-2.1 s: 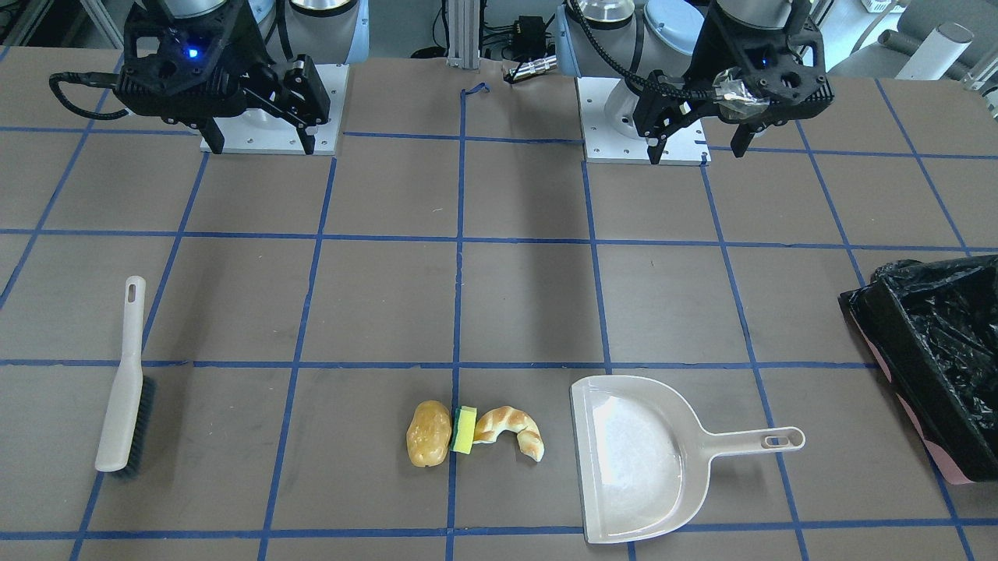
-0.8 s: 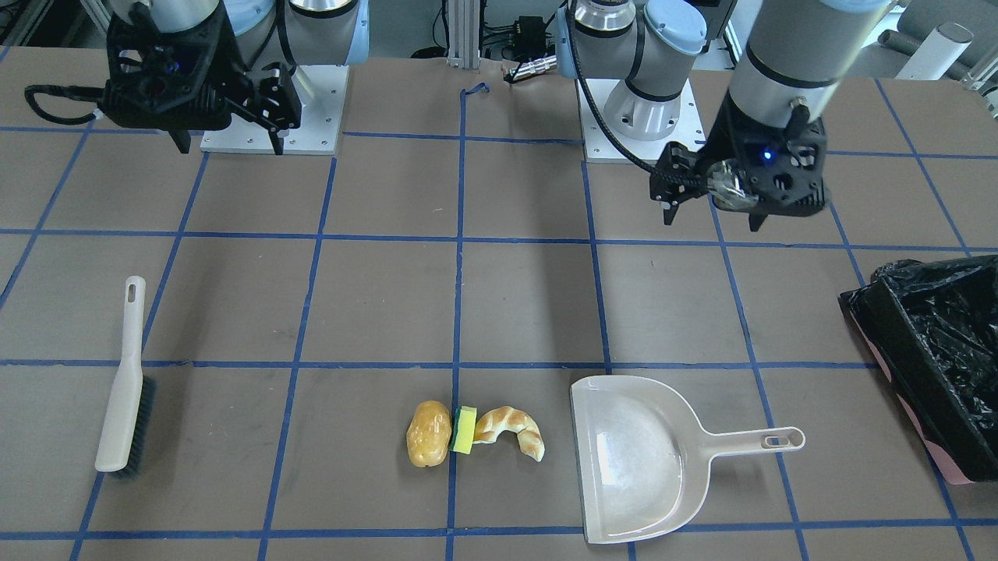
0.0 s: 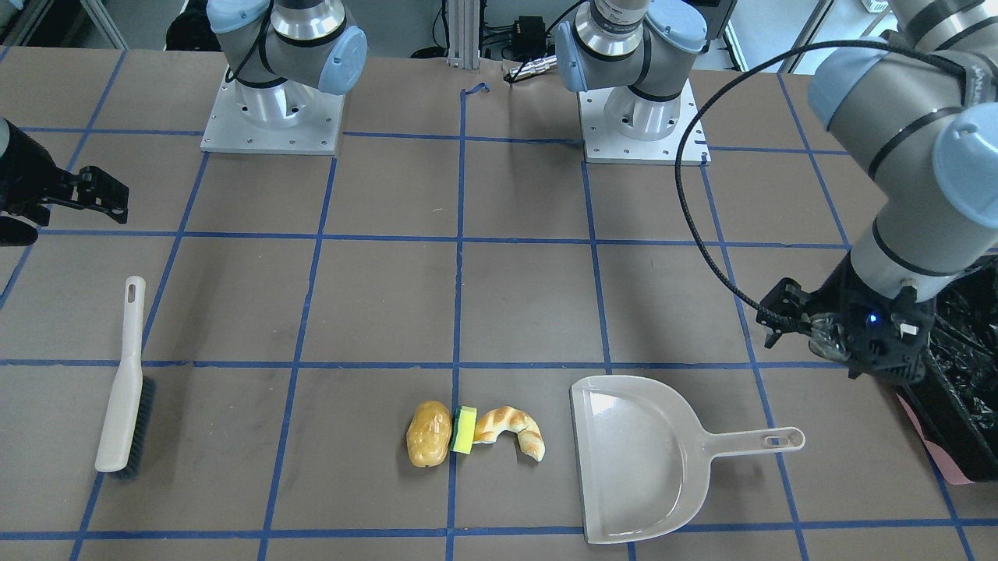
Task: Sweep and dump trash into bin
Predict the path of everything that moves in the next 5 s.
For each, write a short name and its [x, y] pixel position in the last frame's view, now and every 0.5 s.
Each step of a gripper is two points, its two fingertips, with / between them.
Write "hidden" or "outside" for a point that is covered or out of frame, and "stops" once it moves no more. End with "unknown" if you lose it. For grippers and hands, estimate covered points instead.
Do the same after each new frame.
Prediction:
white hand brush: [125, 390] [125, 390] [125, 390] [125, 390] [125, 392] [126, 398] [173, 403] [245, 406] [293, 404] [332, 400] [334, 400]
white dustpan: [652, 455] [652, 455] [652, 455] [652, 455] [652, 455] [652, 455] [655, 463] [660, 476] [662, 477] [663, 472] [651, 467]
robot's left gripper: [850, 385]/[773, 355] [834, 433]/[773, 389] [810, 461]/[764, 409] [776, 489]/[736, 433] [778, 479]/[740, 421] [785, 472]/[749, 415] [784, 460]/[753, 409] [772, 448]/[758, 426] [778, 459]/[764, 438] [784, 455]/[773, 432] [760, 455]/[753, 432]
robot's right gripper: [125, 226]/[54, 230] [145, 266]/[83, 276] [154, 292]/[94, 298] [159, 299]/[104, 305] [152, 300]/[114, 304] [141, 304]/[123, 306] [167, 312]/[147, 314] [270, 309]/[251, 308] [346, 309]/[328, 306] [361, 304]/[344, 301] [360, 301]/[343, 299]

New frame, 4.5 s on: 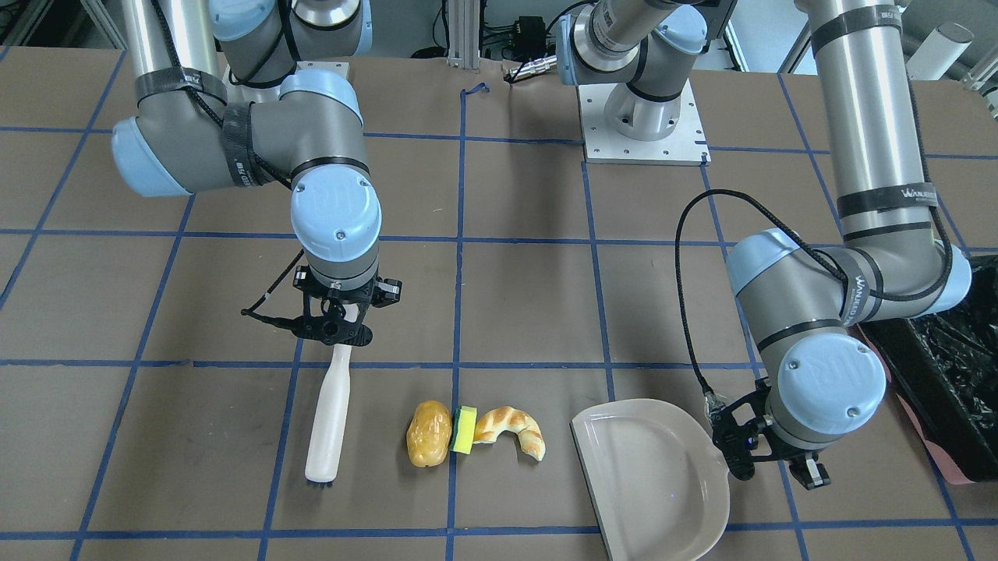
white hand brush: [332, 400] [334, 400] [336, 400] [348, 401] [370, 402] [393, 404] [427, 408] [461, 413] [495, 417] [521, 411] [547, 406]
white dustpan: [663, 472] [651, 467] [639, 461] stops
golden bread roll: [429, 433] [429, 433] [429, 433] [429, 433] [430, 433] [430, 433] [458, 446] [487, 459] [515, 473] [531, 491] [547, 509]
yellow-green sponge: [465, 429] [465, 429] [465, 429] [465, 429] [465, 429] [465, 429] [492, 437] [522, 447] [549, 455] [562, 457] [575, 459]
curved croissant: [511, 429] [511, 429] [511, 429] [511, 429] [511, 429] [511, 429] [529, 424] [547, 419] [564, 414] [570, 414] [576, 413]
robot's left gripper: [784, 455]/[773, 432] [760, 455]/[753, 432] stops
robot's right gripper: [361, 304]/[344, 301] [360, 301]/[343, 299] [364, 301]/[346, 299] [375, 306]/[358, 303] [404, 304]/[388, 299] [431, 310]/[415, 305] [463, 320]/[448, 315] [497, 333]/[481, 328] [530, 325]/[514, 321] [553, 319]/[537, 315] [575, 314]/[559, 311]

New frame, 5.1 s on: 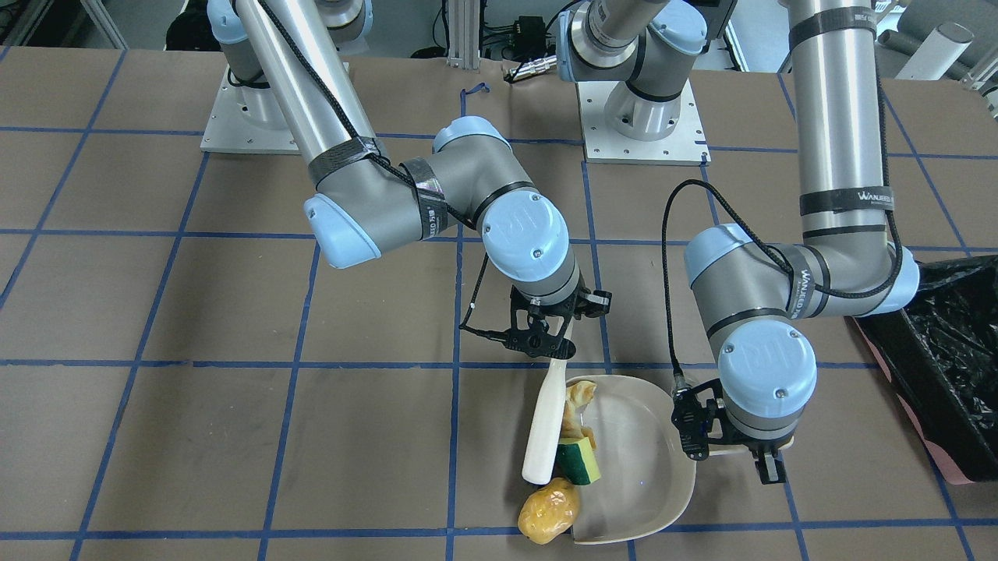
white hand brush: [550, 405] [554, 395] [557, 385] [534, 401] [487, 441] [492, 442] [501, 440] [548, 417] [585, 398] [608, 383] [509, 394]
golden bread roll: [549, 511] [549, 512] [549, 512] [549, 513] [549, 513] [549, 514] [551, 514] [574, 515] [589, 517] stops
yellow-green sponge: [577, 460] [583, 463] [588, 467] [591, 470] [591, 471] [591, 471] [592, 472] [603, 474] [617, 475] [635, 475] [636, 478]
curved croissant: [577, 413] [581, 415] [586, 417] [587, 418] [586, 418] [586, 418] [588, 419] [599, 422] [609, 425] stops
robot's right gripper: [578, 312]/[562, 309] [606, 298]/[590, 296] [616, 287]/[599, 285] [566, 292]/[549, 289] [495, 336]/[478, 336] [472, 354]/[455, 355] [504, 340]/[487, 340] [567, 317]/[551, 317] [610, 300]/[593, 299] [638, 282]/[620, 280] [623, 260]/[605, 256]

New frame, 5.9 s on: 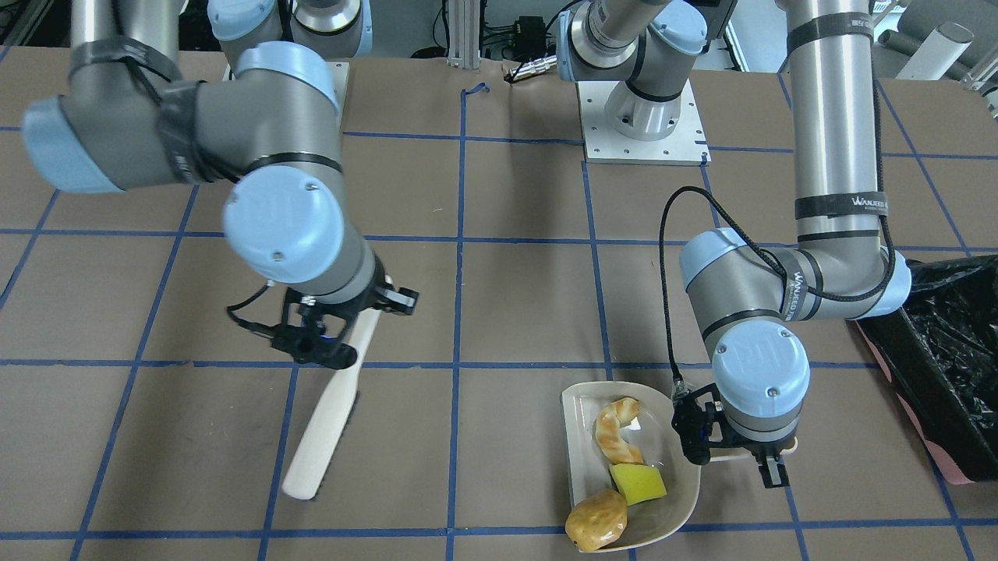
white hand brush: [331, 413] [195, 405] [129, 403] [112, 404] [105, 396] [105, 395] [106, 395] [107, 395] [110, 397] [113, 390] [117, 381]
white dustpan: [638, 463] [636, 464] [633, 466] [638, 465] [683, 447] [784, 387] [885, 327] [953, 292] [992, 279] hidden hidden
golden bread roll: [596, 520] [592, 520] [589, 523] [595, 524] [643, 506] [753, 443] [863, 381] hidden hidden hidden hidden
yellow-green sponge: [638, 483] [634, 484] [631, 487] [636, 487] [682, 470] [791, 411] [899, 353] hidden hidden hidden hidden
curved croissant: [616, 430] [613, 431] [609, 434] [612, 433] [655, 415] [760, 358] [865, 300] hidden hidden hidden hidden
robot's left gripper: [764, 460]/[757, 437] [762, 460]/[755, 437] [754, 463]/[747, 440] [761, 463]/[753, 439] [811, 447]/[802, 423] [895, 404]/[884, 380] outside outside outside outside outside
robot's right gripper: [386, 304]/[369, 298] [227, 303]/[207, 300] [150, 303]/[131, 302] [145, 305]/[127, 305] [133, 299]/[115, 299] [132, 299]/[115, 298] [134, 299]/[117, 298] [135, 301]/[118, 301] [135, 304]/[116, 304] [143, 305]/[96, 304] [125, 303]/[72, 301]

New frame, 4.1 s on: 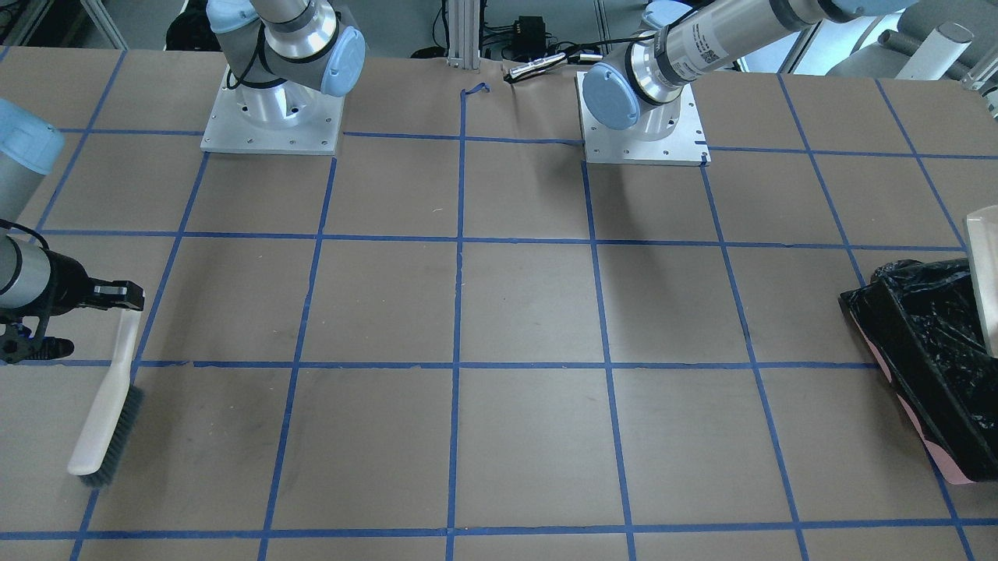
white dustpan: [996, 277] hidden hidden hidden hidden hidden hidden hidden hidden hidden [865, 321]
robot's right gripper: [137, 305]/[113, 304] [142, 305]/[94, 304] [120, 301]/[65, 299] [59, 239]/outside [107, 157]/[16, 150] [205, 146]/[116, 140] [221, 158]/[134, 152] stops

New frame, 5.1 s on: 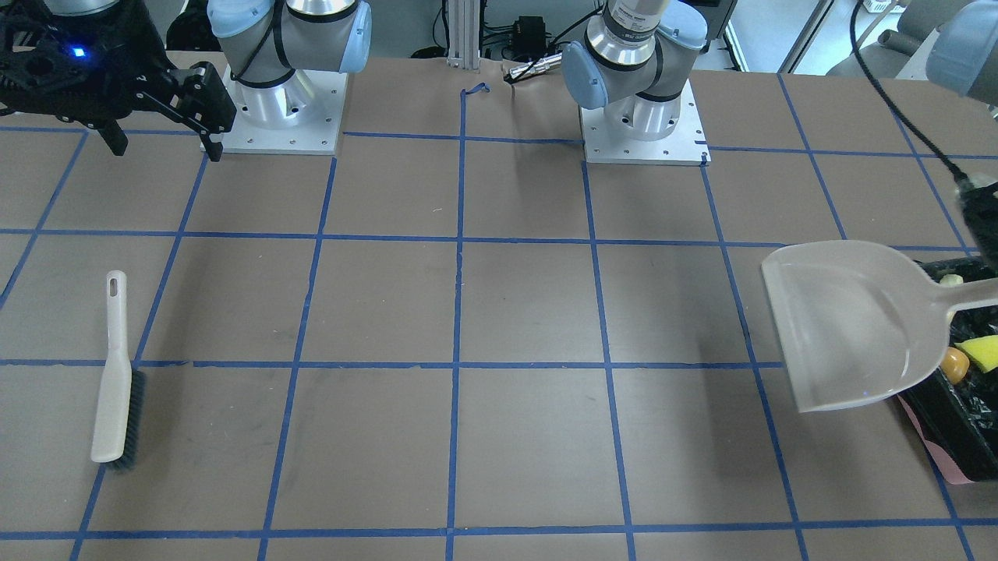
white dustpan: [865, 321] [792, 365] [718, 408] [675, 434] [666, 440] [658, 445] stops
robot's left gripper: outside [892, 354]/[881, 331] [831, 403]/[822, 380] [793, 438]/[786, 415] [778, 443]/[771, 420] [776, 452]/[765, 414] [796, 462]/[775, 400] [802, 438]/[773, 374] [780, 368]/[749, 306] [737, 311]/[693, 254] [673, 265]/[620, 216]
robot's right gripper: [216, 157]/[127, 151] [214, 159]/[125, 152] [216, 161]/[127, 155] [216, 158]/[127, 152] [216, 157]/[127, 152] [215, 157]/[126, 152] [215, 157]/[125, 152] [214, 155]/[124, 149] [210, 153]/[119, 146] [197, 156]/[105, 149] [194, 196]/[101, 191]

